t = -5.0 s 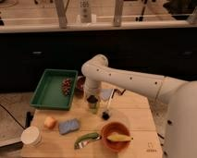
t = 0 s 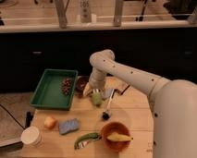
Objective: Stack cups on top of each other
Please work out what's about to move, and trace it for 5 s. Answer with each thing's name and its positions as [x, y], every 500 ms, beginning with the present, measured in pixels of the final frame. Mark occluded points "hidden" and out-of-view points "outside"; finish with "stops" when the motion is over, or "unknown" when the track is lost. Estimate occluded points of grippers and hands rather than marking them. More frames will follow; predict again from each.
green cup: [97, 100] [98, 98] [98, 99] [97, 101] [97, 104] [96, 107] [96, 111] [96, 111] [96, 110] [96, 108] [96, 107]
shiny metal cup: [96, 95] [95, 95] [95, 96] [94, 99] [93, 102] [92, 105] [91, 110] [90, 111] [91, 109] [91, 107] [91, 106]

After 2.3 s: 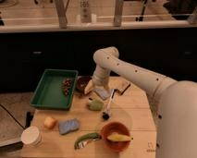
green cup: [96, 105] [96, 109] [96, 112] [96, 111] [96, 109] [96, 107] stops
shiny metal cup: [92, 104] [91, 108] [90, 111] [91, 110] [91, 108] [91, 106] stops

